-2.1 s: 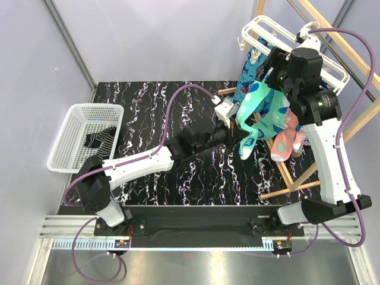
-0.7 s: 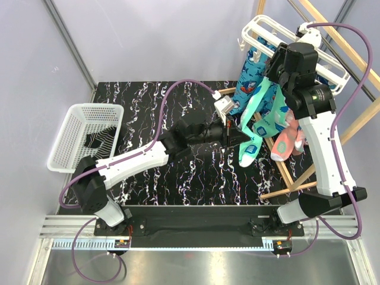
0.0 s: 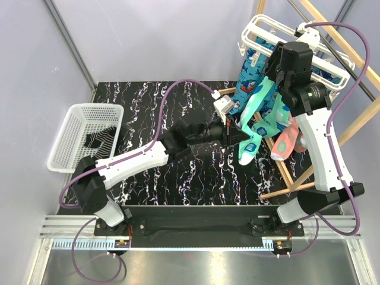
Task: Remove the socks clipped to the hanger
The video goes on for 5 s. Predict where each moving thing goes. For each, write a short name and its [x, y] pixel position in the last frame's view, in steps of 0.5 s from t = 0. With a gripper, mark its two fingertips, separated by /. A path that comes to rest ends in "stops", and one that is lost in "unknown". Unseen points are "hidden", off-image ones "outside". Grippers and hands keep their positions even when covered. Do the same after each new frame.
mint green sock: [254, 120] [253, 119] [253, 118] [233, 118] [187, 113] [120, 114] [95, 138] [89, 145] stops
mint green sock: [273, 115] [273, 115] [273, 115] [272, 114] [270, 113] [267, 112] [270, 108] [271, 107] [270, 108] [268, 108] [263, 110]
pink sock: [288, 132] [288, 132] [288, 132] [288, 132] [286, 131] [285, 130] [285, 126] [286, 125] [287, 125] [288, 124] [285, 128]
robot's left gripper: [249, 136]/[249, 136] [249, 134]/[249, 134] [249, 134]/[249, 134] [250, 135]/[250, 135] [211, 114]/[211, 114] [109, 95]/[109, 95] [81, 139]/[91, 123] [134, 111]/[151, 104] [180, 127]/[195, 127] [181, 126]/[194, 128] [215, 134]/[228, 140]
robot's right gripper: [268, 63]/[281, 68] [273, 65]/[278, 66] [270, 62]/[282, 67] [277, 61]/[277, 61] [265, 63]/[284, 70] [253, 94]/[275, 98] [253, 107]/[274, 109] [260, 115]/[284, 120] [259, 115]/[283, 119] [261, 111]/[274, 113] [264, 100]/[264, 100]

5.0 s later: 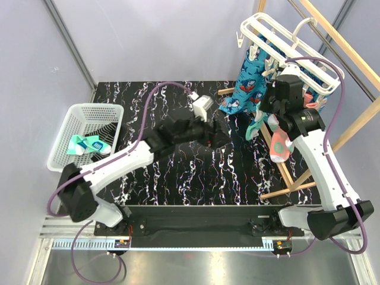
mint green sock: [263, 110] [259, 112] [259, 116] [256, 115] [253, 114] [251, 113] [250, 113] stops
robot's left gripper: [217, 133]/[230, 139] [245, 116]/[260, 125] [255, 123]/[255, 123] [252, 124]/[252, 124] [246, 123]/[246, 123] [244, 123]/[244, 123] [243, 125]/[243, 125] stops
robot's right gripper: [264, 100]/[264, 100] [257, 104]/[257, 104] [258, 98]/[272, 103] [273, 80]/[290, 88] [277, 80]/[292, 88] [268, 81]/[284, 88] [275, 76]/[292, 85] [276, 72]/[293, 82] [278, 70]/[291, 79] [283, 67]/[293, 74] [287, 68]/[292, 71]

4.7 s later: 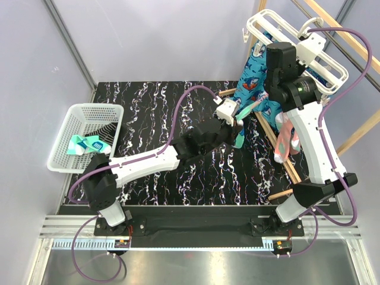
mint green sock: [248, 115] [248, 115] [246, 115] [246, 121] [216, 125] [144, 112] [110, 126] [97, 141] stops
pink sock: [286, 129] [286, 129] [286, 129] [286, 129] [286, 129] [287, 129] [289, 127] [291, 124] stops
pink sock: [299, 130] [299, 130] [300, 130] [300, 130] [299, 130] [301, 129] [303, 128] [304, 126] stops
robot's left gripper: [241, 126]/[241, 126] [241, 126]/[241, 126] [240, 125]/[240, 125] [238, 127]/[238, 127] [222, 123]/[222, 123] [133, 94]/[133, 94] [78, 124]/[78, 124] [92, 115]/[103, 104] [153, 115]/[165, 113] [158, 119]/[171, 120] [159, 120]/[172, 122]
robot's right gripper: [287, 68]/[291, 71] [287, 68]/[292, 72] [288, 68]/[292, 72] [287, 68]/[292, 72] [284, 68]/[289, 72] [261, 82]/[284, 92] [247, 98]/[269, 104] [243, 124]/[264, 127] [259, 132]/[282, 137] [260, 148]/[282, 154] [268, 136]/[290, 143]

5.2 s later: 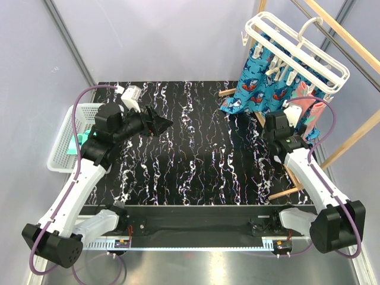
pink sock: [292, 123] [292, 121] [288, 121] [283, 122] [278, 124] [275, 123] [272, 125] [268, 127] stops
pink sock: [306, 125] [307, 124] [307, 123] [308, 123] [317, 123] [313, 123] [309, 126] [308, 130] stops
robot's left gripper: [160, 120]/[172, 122] [160, 120]/[172, 122] [162, 123]/[173, 125] [185, 137]/[195, 141] [223, 140]/[236, 149] [241, 135]/[253, 147] [250, 138]/[250, 138] [245, 142]/[245, 142] [245, 144]/[245, 144] [245, 145]/[245, 145] [242, 146]/[242, 146]
robot's right gripper: [272, 133]/[294, 141] [270, 132]/[291, 138] [272, 134]/[276, 135] [271, 133]/[271, 133] [260, 130]/[260, 130] [257, 130]/[257, 130] [259, 123]/[267, 129] [286, 100]/[304, 111] [298, 88]/[316, 99] [301, 83]/[320, 94] [304, 83]/[321, 92]

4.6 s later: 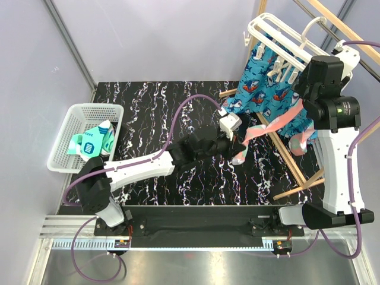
pink sock: [267, 129] [265, 127] [265, 126] [265, 126] [255, 137] [224, 161] [187, 118] [115, 117] [100, 121] [97, 138] [99, 138]
pink sock: [306, 131] [306, 130] [307, 130] [308, 130] [308, 130] [308, 130] [313, 129] stops
robot's left gripper: [245, 147]/[245, 147] [242, 146]/[242, 146] [242, 147]/[242, 147] [242, 147]/[242, 147] [242, 147]/[242, 147] [239, 147]/[239, 147] [173, 102]/[173, 102] [97, 101]/[97, 101] [70, 109]/[70, 109] [80, 116]/[80, 115] [93, 122]/[106, 114]
robot's right gripper: [302, 83]/[320, 93] [304, 83]/[320, 92] [305, 82]/[316, 88] [305, 80]/[322, 88] [315, 84]/[317, 85] [313, 81]/[320, 85] [288, 89]/[313, 100] [265, 116]/[287, 121] [260, 117]/[281, 120] [259, 117]/[279, 121] [261, 115]/[281, 118]

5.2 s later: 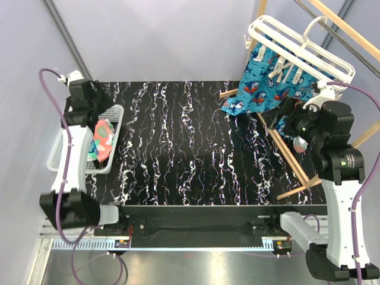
pink sock: [313, 127] [313, 127] [313, 126] [313, 126] [301, 122] [288, 122] [276, 123] [273, 123] stops
robot's left gripper: [93, 110]/[108, 101] [139, 118]/[153, 113] [154, 120]/[167, 118] [167, 124]/[178, 124] [191, 128]/[201, 131] [241, 127]/[253, 139] [263, 130]/[267, 134] [263, 133]/[263, 133] [256, 132]/[256, 132] stops
robot's right gripper: [264, 113]/[285, 118] [288, 115]/[312, 127] [293, 120]/[316, 130] [309, 123]/[314, 126] [300, 119]/[300, 119] [284, 114]/[284, 114] [276, 115]/[276, 115] [296, 101]/[311, 112] [309, 89]/[321, 99] [314, 91]/[323, 100] [320, 95]/[320, 95]

